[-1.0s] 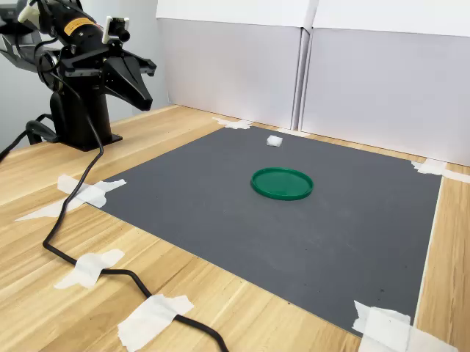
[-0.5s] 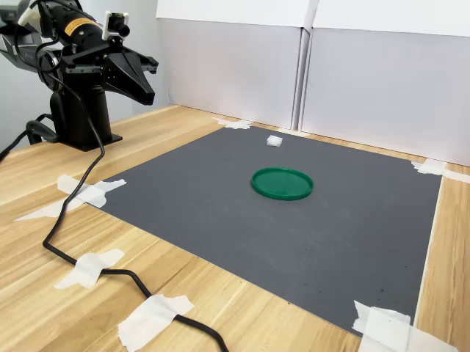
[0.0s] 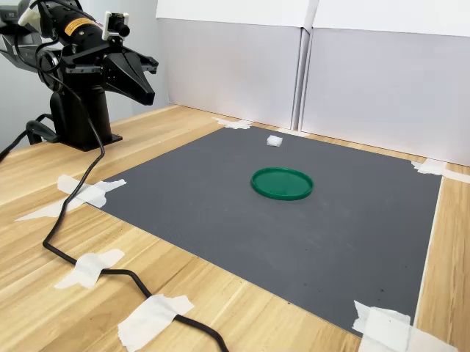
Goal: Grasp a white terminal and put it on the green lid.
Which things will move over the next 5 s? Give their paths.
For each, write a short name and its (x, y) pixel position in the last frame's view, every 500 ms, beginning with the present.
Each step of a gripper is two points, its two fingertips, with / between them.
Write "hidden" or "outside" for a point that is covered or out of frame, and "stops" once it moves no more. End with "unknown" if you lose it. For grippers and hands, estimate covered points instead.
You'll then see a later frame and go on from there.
black robot gripper: (148, 103)/(152, 101) (149, 92)/(154, 89) (150, 80)/(155, 77) (161, 69)/(167, 66) (187, 67)/(197, 62) (208, 83)/(225, 70) (254, 117)/(263, 103) (265, 133)/(273, 119) (271, 140)/(277, 128) (272, 141)/(277, 132) (274, 141)/(277, 135)

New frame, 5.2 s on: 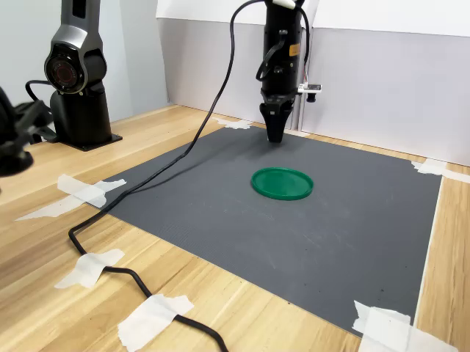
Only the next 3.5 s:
white terminal block: hidden hidden (272, 166) hidden (277, 179) stops
black robot gripper: (275, 142)/(277, 136) (272, 144)/(275, 139) (271, 172)/(273, 166) (277, 180)/(278, 173) (282, 152)/(285, 140) (222, 69)/(227, 62) (184, 63)/(189, 58) (156, 79)/(160, 76)

